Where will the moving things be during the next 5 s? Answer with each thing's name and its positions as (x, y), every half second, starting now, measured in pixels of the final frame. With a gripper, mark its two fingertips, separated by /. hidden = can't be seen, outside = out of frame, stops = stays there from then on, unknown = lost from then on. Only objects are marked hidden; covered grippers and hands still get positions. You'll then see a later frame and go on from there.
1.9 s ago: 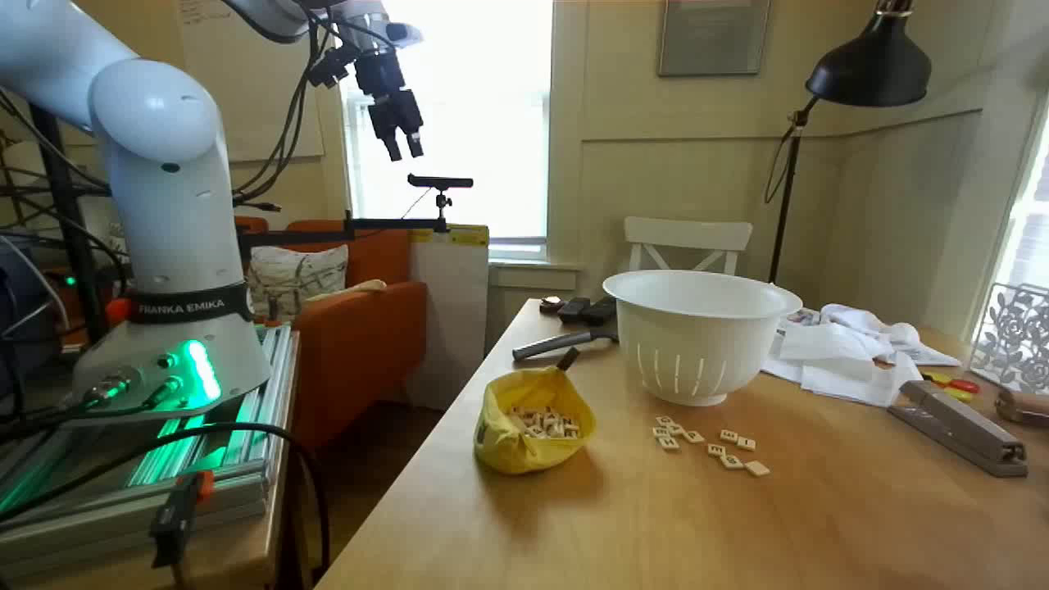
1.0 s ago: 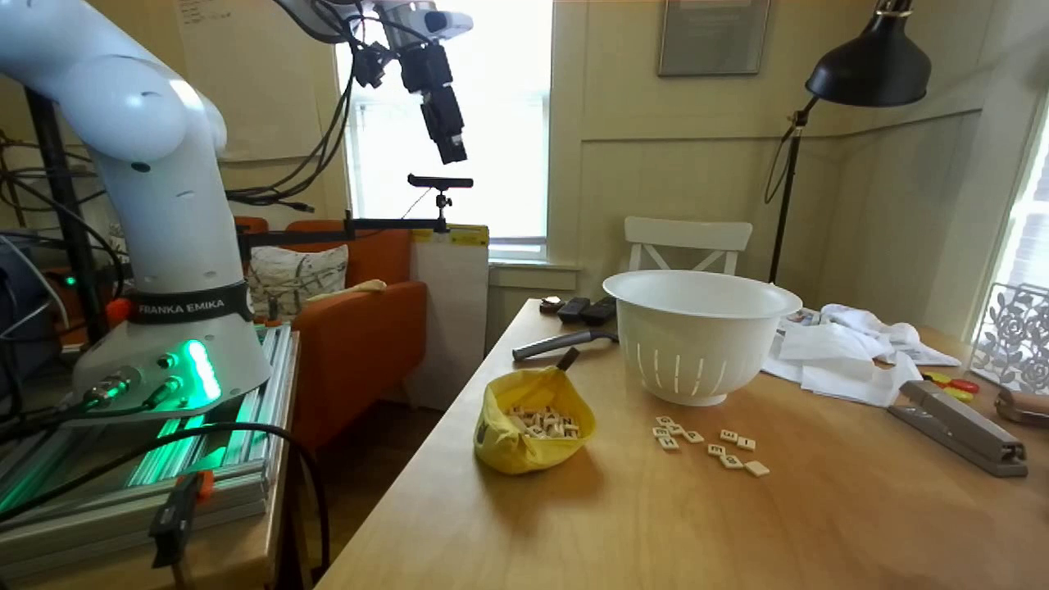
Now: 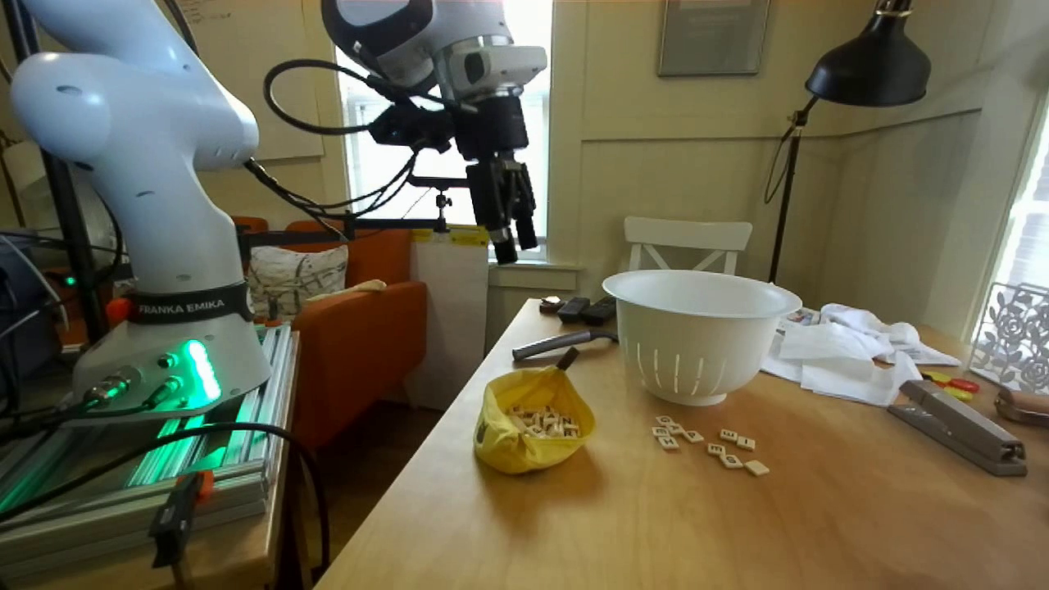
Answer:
gripper: (511, 261)/(531, 248) (514, 267)/(535, 254) (507, 322)/(537, 303) (506, 390)/(548, 363) (502, 410)/(544, 382) (503, 412)/(544, 384) (525, 417)/(553, 392) (524, 432)/(550, 411) (522, 445)/(544, 426) (532, 442)/(534, 440) (542, 419)/(542, 419)

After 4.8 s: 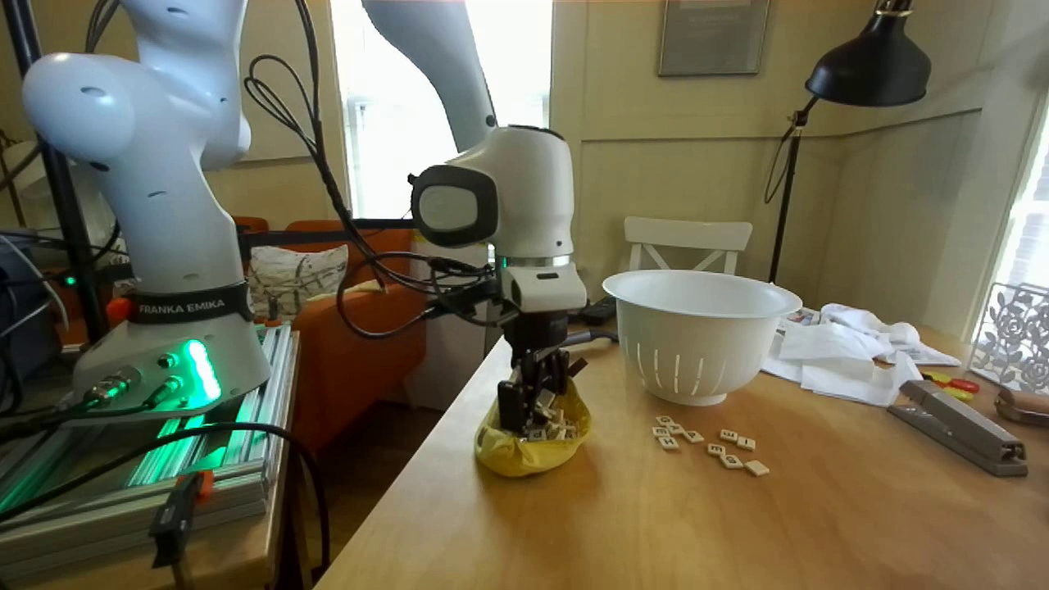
cream letter tile: (538, 426) (548, 389) (559, 352) (570, 315) (625, 300) hidden hidden hidden hidden hidden hidden
gripper: (538, 434)/(538, 434) (544, 401)/(544, 401) (546, 386)/(546, 386) (572, 331)/(572, 331) (609, 263)/(609, 263) (658, 262)/(658, 262) (707, 289)/(711, 287) (726, 283)/(739, 274) (690, 246)/(711, 239) (560, 301)/(596, 284) (515, 337)/(553, 314)

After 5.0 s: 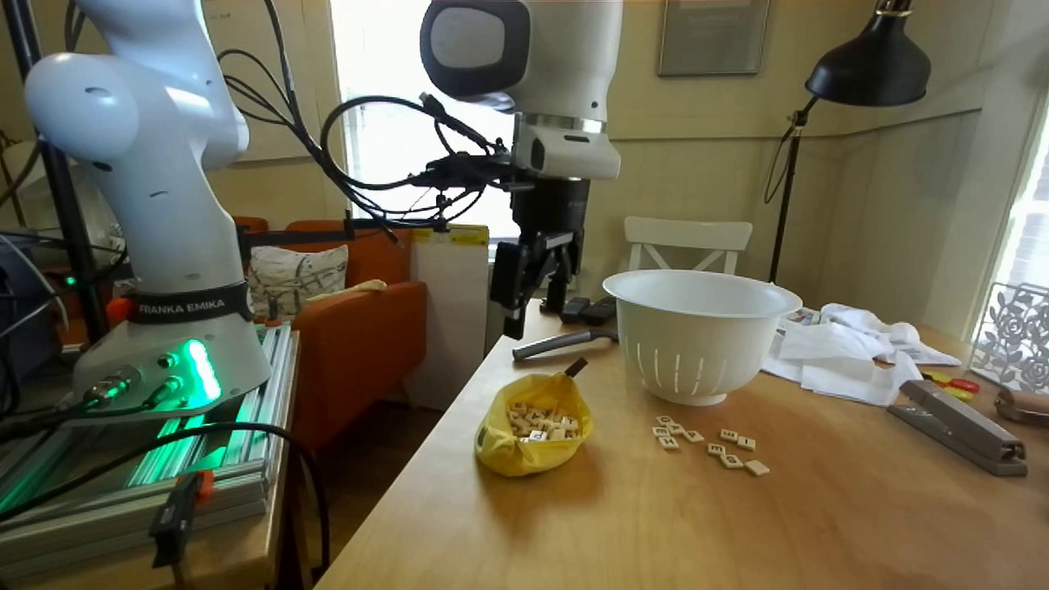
cream letter tile: (554, 429) (554, 429) (554, 429) (554, 429) (554, 432) (553, 435) (548, 408) (541, 367) (582, 288) (641, 236) (674, 263)
gripper: (515, 337)/(553, 314) (513, 368)/(551, 343) (531, 414)/(562, 381) (539, 435)/(563, 401) (542, 450)/(562, 421) (549, 443)/(557, 431) (549, 437)/(552, 431) (533, 386)/(537, 380) (574, 297)/(577, 293) (642, 225)/(644, 222) (686, 257)/(688, 253)

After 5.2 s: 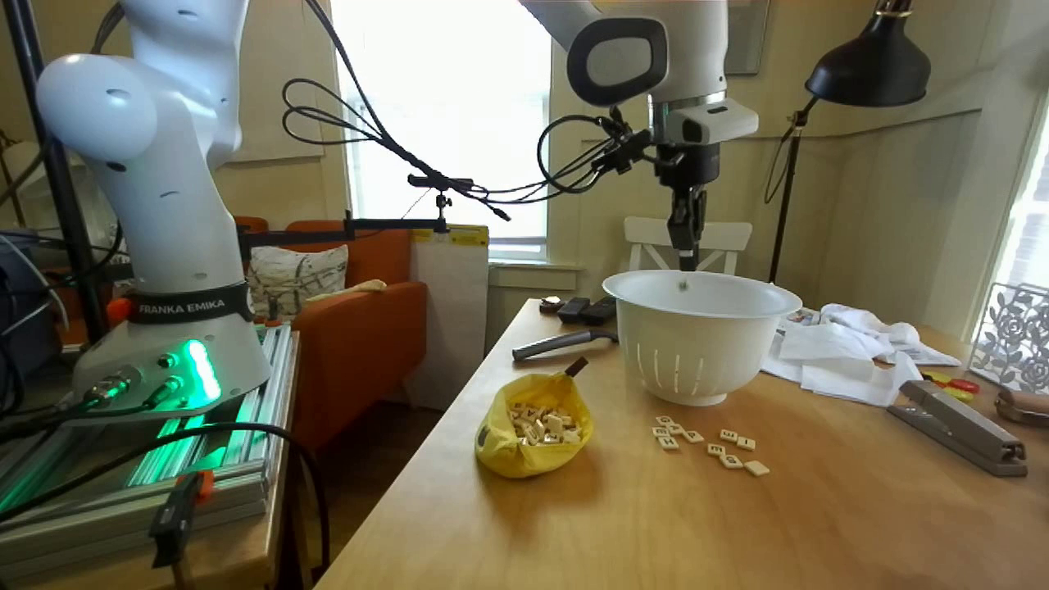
gripper: (689, 270)/(691, 266) (663, 257)/(669, 242) (567, 236)/(565, 220) (537, 246)/(531, 230) (553, 261)/(534, 256) (542, 290)/(522, 285) (526, 325)/(512, 316) (528, 336)/(516, 322) (546, 333)/(532, 319) (556, 331)/(541, 316) (565, 336)/(549, 319)

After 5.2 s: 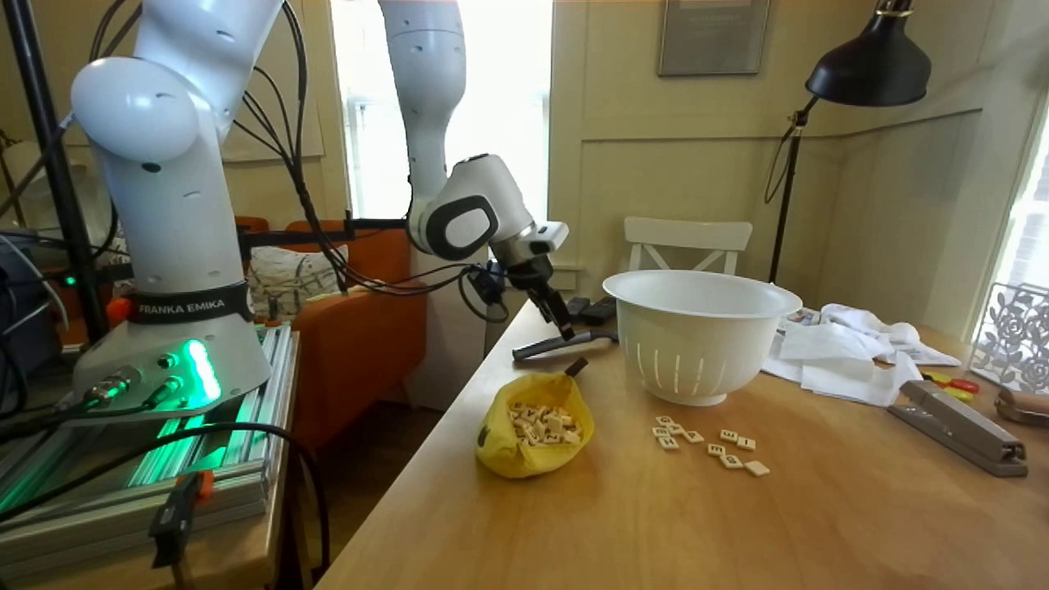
grey spatula with metal handle: (593, 339) (593, 339) (593, 338) (601, 309) (629, 226) (680, 143) (709, 108) (722, 127) (733, 155) (709, 211) (679, 269)
gripper: (568, 336)/(551, 320) (574, 339)/(556, 324) (572, 347)/(563, 339) (575, 332)/(570, 329) (608, 243)/(601, 242) (673, 150)/(661, 156) (719, 96)/(705, 110) (731, 104)/(716, 119) (736, 124)/(721, 140) (719, 193)/(704, 208) (680, 251)/(666, 263)

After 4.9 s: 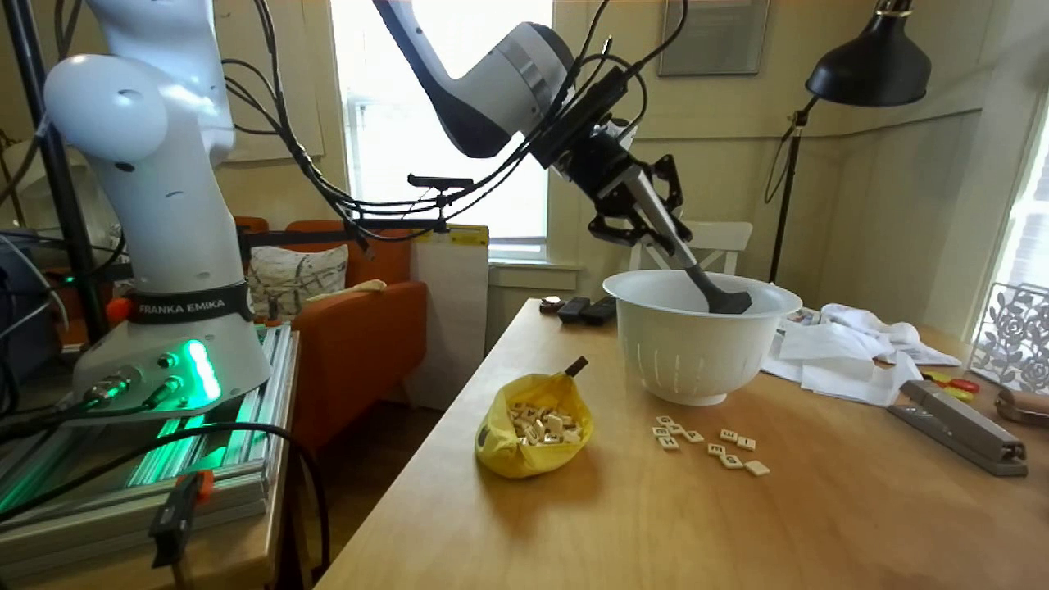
grey spatula with metal handle: (687, 256) (666, 289) (664, 291) (668, 289) (674, 285) (681, 281) (678, 284) (674, 282) (687, 267) (697, 261) (687, 277)
gripper: (689, 237)/(675, 250) (669, 268)/(654, 280) (667, 270)/(652, 281) (671, 267)/(657, 278) (688, 261)/(674, 272) (696, 250)/(685, 263) (682, 267)/(671, 280) (680, 266)/(668, 277) (698, 255)/(686, 267) (711, 240)/(702, 252) (694, 264)/(685, 278)

